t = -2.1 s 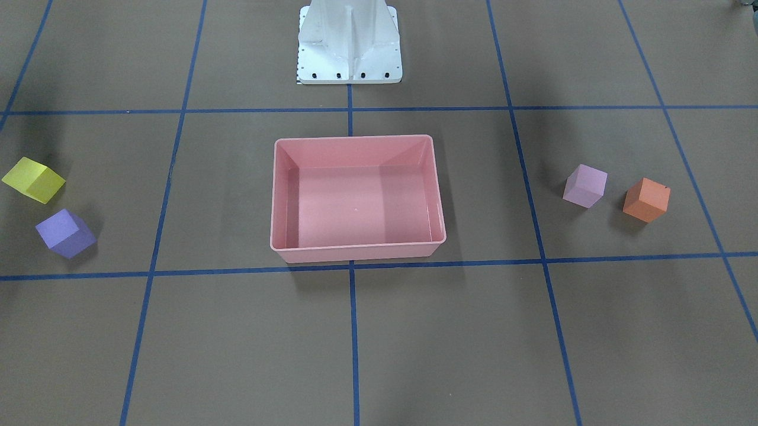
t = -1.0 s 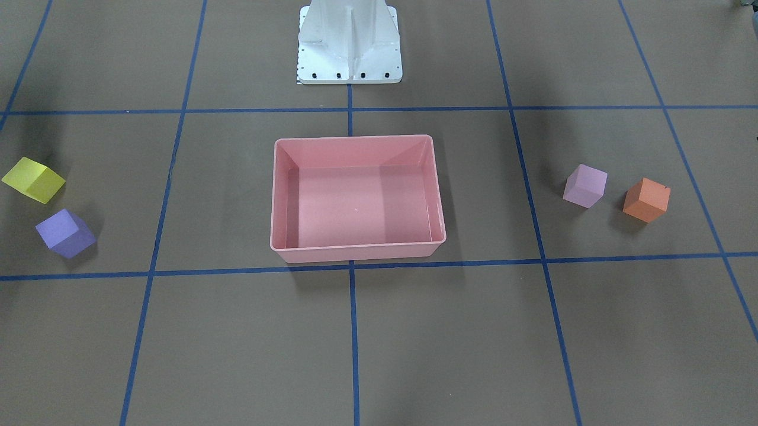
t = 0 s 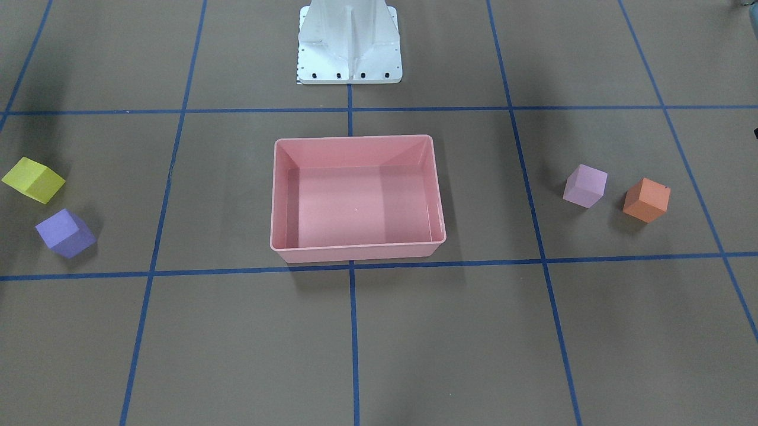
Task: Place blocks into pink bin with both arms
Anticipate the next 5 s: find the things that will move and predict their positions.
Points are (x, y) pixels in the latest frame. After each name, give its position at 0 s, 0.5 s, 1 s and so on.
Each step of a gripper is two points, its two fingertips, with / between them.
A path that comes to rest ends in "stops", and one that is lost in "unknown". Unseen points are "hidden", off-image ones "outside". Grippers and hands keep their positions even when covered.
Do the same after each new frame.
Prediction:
yellow block: (33, 180) (33, 180) (33, 180) (33, 180) (36, 181) (55, 188) (78, 196) (142, 192) (232, 180) (312, 172) (320, 186)
light pink block: (585, 186) (585, 186) (585, 186) (585, 186) (585, 186) (585, 186) (585, 186) (585, 186) (585, 186) (579, 185) (524, 174)
robot's left gripper: outside outside outside outside outside outside/(721, 149) (682, 171)/(642, 161) (624, 181)/(585, 169) (604, 182)/(567, 170) (603, 189)/(567, 178) (568, 182)/(547, 178)
robot's right gripper: outside (11, 182)/outside (20, 194)/outside (38, 192)/(3, 179) (47, 188)/(19, 179) (51, 179)/(30, 174) (79, 197)/(57, 195) (200, 205)/(175, 203) (291, 185)/(265, 185) (324, 171)/(299, 172) (329, 175)/(301, 175)

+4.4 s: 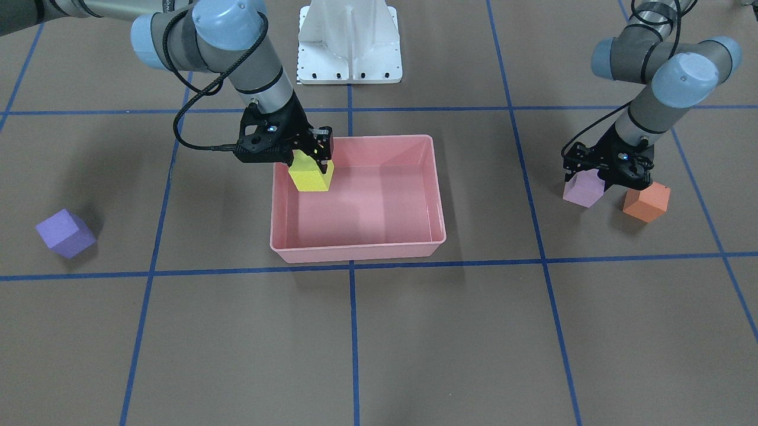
yellow block: (311, 170) (319, 184) (327, 198) (330, 205) stops
purple block: (66, 233) (66, 233) (66, 233) (66, 233) (66, 233) (66, 233) (66, 233) (71, 233) (86, 234) (160, 220) (260, 200)
light pink block: (585, 186) (531, 175) (477, 165) (439, 168) (417, 185) (395, 202) (383, 212) stops
robot's left gripper: (603, 188)/(568, 178) (575, 184)/(554, 179) (502, 165)/(481, 164) (424, 158)/(401, 161) (406, 168)/(383, 173) (415, 167)/(375, 175) (414, 166)/(374, 173) (415, 162)/(375, 169) (449, 160)/(409, 162) (560, 160)/(519, 152) (677, 191)/(633, 176)
robot's right gripper: (323, 172)/(297, 172) (328, 175)/(302, 175) (315, 180)/(271, 179) (217, 215)/(173, 209) (129, 240)/(87, 227) (74, 244)/(41, 222) (66, 245)/(37, 221) (66, 244)/(40, 222) (76, 242)/(56, 225) (139, 242)/(118, 227) (258, 205)/(239, 195)

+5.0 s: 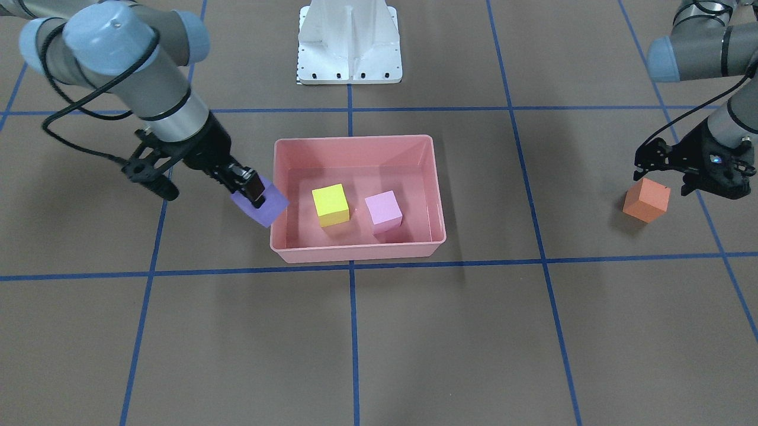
purple block: (259, 200) (296, 180) (332, 161) (344, 166) stops
orange block: (647, 200) (647, 200) (647, 200) (647, 200) (640, 197) (631, 194) (622, 190) (571, 186) (493, 184) (416, 181) (389, 179)
robot's left gripper: (677, 191)/(633, 176) (703, 209)/(659, 195) (705, 212)/(662, 199) (692, 202)/(652, 190) (675, 207)/(635, 193) (665, 204)/(627, 189) (644, 197)/(620, 186) (591, 177)/(568, 168) (475, 156)/(451, 150) (421, 152)/(396, 146) (439, 151)/(399, 143)
robot's right gripper: (257, 205)/(237, 195) (335, 169)/(315, 161) (343, 160)/(323, 152) (345, 145)/(310, 134) (312, 155)/(276, 142) (291, 164)/(253, 153) (230, 182)/(191, 170) (168, 190)/(126, 181) (121, 189)/(76, 183) (114, 189)/(69, 183) (113, 189)/(68, 182)

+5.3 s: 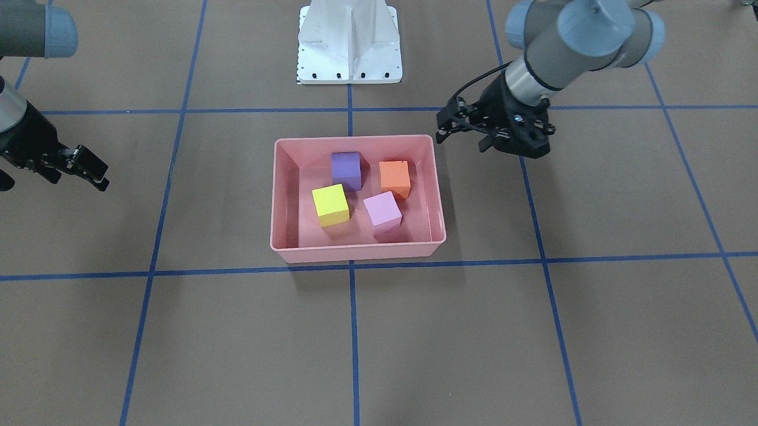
robot's left gripper: (483, 149)/(445, 140) (630, 155)/(590, 143) outside/(718, 158) outside outside outside outside outside outside outside outside
robot's right gripper: (102, 187)/(57, 181) (19, 179)/outside outside outside outside outside outside outside outside outside outside

